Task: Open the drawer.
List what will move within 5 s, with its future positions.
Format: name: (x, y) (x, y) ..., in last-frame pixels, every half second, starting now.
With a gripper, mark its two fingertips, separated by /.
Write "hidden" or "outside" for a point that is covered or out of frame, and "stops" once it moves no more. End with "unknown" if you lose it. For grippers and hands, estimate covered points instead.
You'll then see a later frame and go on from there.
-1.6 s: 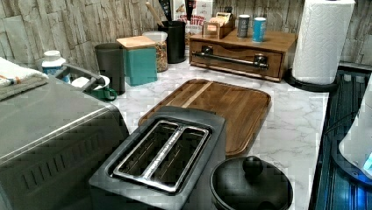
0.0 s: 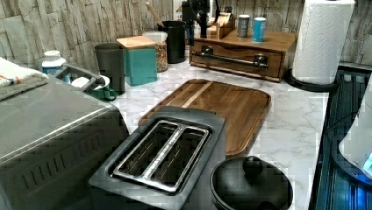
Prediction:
wooden drawer with black handle: (241, 54) (241, 54) (241, 54) (241, 54) (241, 54) (241, 54) (241, 54) (240, 54) (239, 55) (236, 58) (229, 65)
robot gripper: (191, 46)/(203, 38) (204, 50)/(215, 41) (211, 46)/(222, 38) (213, 49)/(223, 42) (213, 57)/(225, 49) (212, 67)/(224, 58) (214, 73)/(224, 64) (215, 77)/(224, 67) (213, 76)/(221, 67) (206, 81)/(215, 72) (196, 90)/(206, 80)

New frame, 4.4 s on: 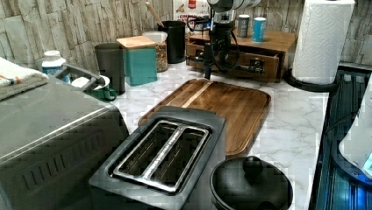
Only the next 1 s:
wooden drawer with black handle: (237, 57) (231, 63) (224, 69)
robot gripper: (208, 80)/(217, 71) (198, 87)/(208, 78) (190, 96)/(201, 86)

